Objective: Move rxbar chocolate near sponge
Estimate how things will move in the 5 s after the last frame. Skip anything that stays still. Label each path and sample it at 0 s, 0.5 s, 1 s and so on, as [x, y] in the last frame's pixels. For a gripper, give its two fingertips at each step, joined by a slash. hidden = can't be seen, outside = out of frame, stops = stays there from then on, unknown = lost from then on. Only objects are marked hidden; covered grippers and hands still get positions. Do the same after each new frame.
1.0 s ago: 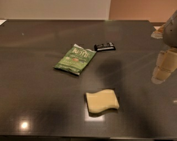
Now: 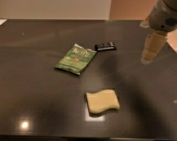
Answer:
robot gripper: [145, 62]/[142, 25] [135, 50]/[133, 19] [124, 43]/[123, 17] [119, 44]/[119, 19] [116, 46]/[117, 24] [113, 49]/[115, 30] [111, 53]/[113, 36] [109, 54]/[110, 38] [107, 55]/[108, 41] [106, 54]/[107, 44] [107, 52]/[108, 45]

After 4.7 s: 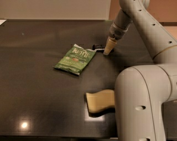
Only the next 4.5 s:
black rxbar chocolate bar: [103, 48] [104, 47] [105, 47] [108, 45] [114, 46] [119, 52] [119, 64] [118, 76] [117, 81] [117, 84]
robot gripper: [106, 53]/[107, 45] [107, 52]/[108, 44] [109, 50]/[109, 44] [112, 47]/[113, 42] [119, 49]/[119, 43] [125, 55]/[124, 48] [126, 68]/[125, 58] [125, 80]/[123, 69] [124, 86]/[122, 74] [124, 87]/[122, 75]

